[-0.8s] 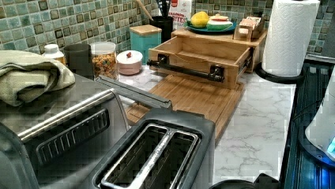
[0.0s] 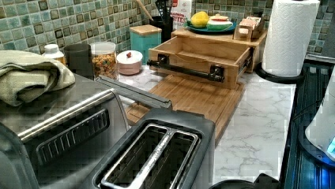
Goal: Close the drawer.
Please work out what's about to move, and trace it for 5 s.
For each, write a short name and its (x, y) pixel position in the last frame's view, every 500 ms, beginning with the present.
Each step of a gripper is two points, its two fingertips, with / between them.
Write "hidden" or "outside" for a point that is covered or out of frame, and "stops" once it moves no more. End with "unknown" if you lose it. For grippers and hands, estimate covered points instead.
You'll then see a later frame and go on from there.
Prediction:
wooden drawer with black handle: (200, 61) (200, 61) (200, 61) (200, 61) (200, 61) (200, 61) (200, 60) (203, 58) (209, 54) (213, 51) (216, 50)
black robot gripper: outside outside (164, 62)/(162, 60) (166, 72)/(164, 70) (170, 80)/(168, 78) (172, 82)/(170, 80) (174, 79)/(171, 78) (179, 75)/(177, 73) (187, 66)/(185, 65) (194, 61)/(192, 60) (198, 58)/(196, 56)

